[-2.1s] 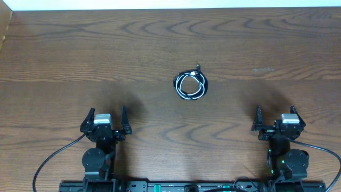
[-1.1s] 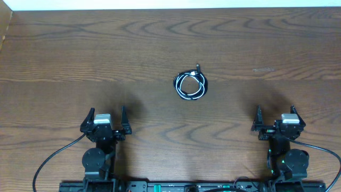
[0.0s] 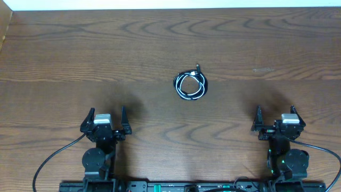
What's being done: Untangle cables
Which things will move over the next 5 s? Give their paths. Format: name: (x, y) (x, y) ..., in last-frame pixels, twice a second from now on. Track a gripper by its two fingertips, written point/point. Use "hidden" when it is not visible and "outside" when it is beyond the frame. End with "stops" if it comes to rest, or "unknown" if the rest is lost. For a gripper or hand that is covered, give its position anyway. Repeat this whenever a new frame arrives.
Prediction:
robot's left gripper: (95, 109)/(123, 108) (95, 109)/(123, 108) (95, 109)/(123, 108) (95, 109)/(124, 108) (104, 111)/(131, 114) (96, 120)/(126, 123) (103, 90)/(118, 91) (90, 77)/(124, 81) (84, 77)/(120, 81) (86, 80)/(121, 84) (97, 67)/(129, 72)
robot's right gripper: (258, 106)/(290, 107) (258, 106)/(290, 107) (258, 106)/(290, 107) (258, 106)/(290, 107) (258, 106)/(290, 107) (258, 106)/(290, 107) (258, 106)/(289, 107) (254, 109)/(285, 108) (269, 126)/(306, 121) (278, 98)/(306, 94) (263, 73)/(299, 66)

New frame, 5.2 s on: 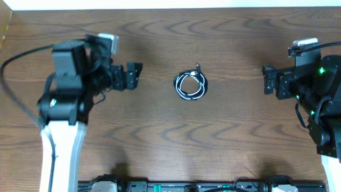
robot's left gripper: (115, 60)/(142, 65) (154, 57)/(177, 67) (166, 66)/(186, 76) (168, 70)/(186, 78) (177, 83)/(188, 88) (175, 83)/(185, 88) (175, 86)/(185, 90) (178, 86)/(183, 88) (181, 74)/(183, 75) (177, 73)/(186, 77) (177, 81)/(184, 85)
robot's right gripper: (263, 67)/(299, 60) (249, 68)/(278, 66) (243, 72)/(269, 68) (245, 74)/(267, 71) (245, 75)/(268, 71) (245, 76)/(268, 73) stops

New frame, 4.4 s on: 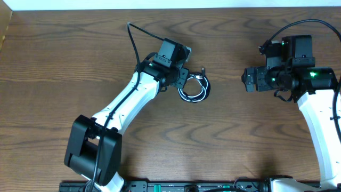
black cable: (194, 86) (194, 86) (194, 86) (194, 86) (196, 88) (199, 84) (203, 79) (207, 74) (208, 72) (207, 71) (197, 67)
white cable: (193, 88) (193, 88) (193, 88) (193, 88) (194, 88) (198, 85) (202, 80) (206, 75) (207, 73) (205, 72) (196, 68)
robot's left gripper: (177, 73)/(186, 77) (177, 80)/(185, 84) (176, 84)/(183, 87) (176, 86)/(183, 89) (179, 88)/(185, 91) (182, 89)/(183, 90) (183, 87)/(184, 88) (189, 67)/(190, 67) (193, 65)/(194, 65) (195, 66)/(196, 67) (181, 62)/(182, 63)
robot's right gripper: (243, 78)/(270, 74) (242, 78)/(270, 74) (242, 77)/(270, 74) (242, 77)/(270, 74) (242, 78)/(270, 74) (242, 77)/(270, 73) (242, 76)/(270, 72) (230, 76)/(254, 72) (220, 77)/(231, 73) (222, 72)/(223, 72) (245, 72)/(245, 72)

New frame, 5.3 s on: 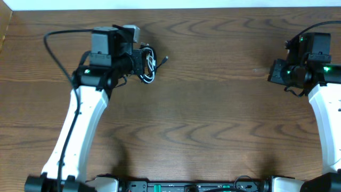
black cable: (149, 63) (173, 67) (197, 73) (203, 76) (190, 75) (162, 72) (135, 70) (164, 77) (197, 85) (202, 86) (206, 86)
white cable: (149, 65) (171, 70) (194, 76) (202, 80) (188, 79) (162, 76) (135, 74) (164, 78) (197, 82) (203, 83) (207, 84)
robot's left gripper: (145, 55)/(146, 56) (166, 60)/(167, 60) (191, 66)/(192, 67) (201, 70)/(202, 71) (203, 70)/(204, 71) (190, 68)/(191, 68) (149, 59)/(150, 59) (166, 60)/(167, 61) (196, 68)/(196, 69) (203, 69)/(204, 69) (208, 71)/(209, 71)
robot's right gripper: (273, 72)/(273, 72) (237, 72)/(245, 70) (216, 77)/(221, 72) (212, 78)/(216, 73) (214, 76)/(216, 74) (224, 71)/(224, 71) (264, 69)/(264, 69) (244, 69)/(248, 68) (220, 77)/(224, 73) stops

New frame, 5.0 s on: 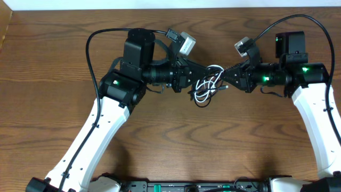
black cable: (207, 86) (207, 84) (207, 88) (212, 87) (217, 82) (208, 75) (189, 68) (173, 74) (178, 77) (191, 76) (203, 75)
white cable: (207, 84) (208, 85) (208, 87) (212, 87) (213, 81) (199, 75) (174, 71) (136, 76) (143, 78) (159, 74) (175, 70)
robot's left gripper: (209, 71)/(209, 72) (214, 76)/(215, 77) (215, 77)/(216, 78) (219, 76)/(220, 77) (215, 69)/(216, 69) (167, 51)/(168, 51) (111, 42)/(112, 41) (59, 50)/(60, 50) (55, 55)/(56, 54) (94, 46)/(95, 45) (161, 29)/(161, 29)
robot's right gripper: (221, 76)/(224, 73) (223, 71)/(223, 71) (220, 75)/(227, 68) (221, 75)/(225, 69) (225, 71)/(225, 71) (257, 71)/(257, 71) (279, 77)/(279, 77) (306, 89)/(306, 89) (318, 95)/(318, 95) (299, 79)/(299, 79) (296, 76)/(300, 78)

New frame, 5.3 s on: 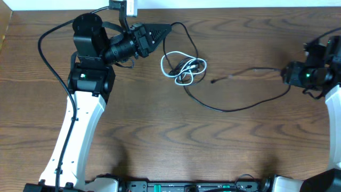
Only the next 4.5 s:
black cable: (210, 75) (208, 75) (209, 77) (210, 79) (210, 78) (211, 79) (214, 90) stops
white cable: (184, 68) (179, 67) (180, 73) (180, 80) (180, 77) (183, 76) (196, 91) stops
robot's left gripper: (169, 27)/(170, 27) (169, 23)/(170, 24) (180, 27)/(180, 27) (190, 30)/(191, 31) (191, 30)/(191, 31) (190, 35)/(190, 36) (172, 51)/(173, 51) (169, 56)/(170, 56) stops
robot's right gripper: (283, 72)/(298, 76) (238, 71)/(245, 69) (209, 72)/(216, 69) (200, 74)/(206, 70) (196, 75)/(201, 72) (201, 75)/(201, 75) (224, 65)/(224, 65) (242, 72)/(245, 71) (226, 79)/(233, 77) (212, 85)/(218, 83)

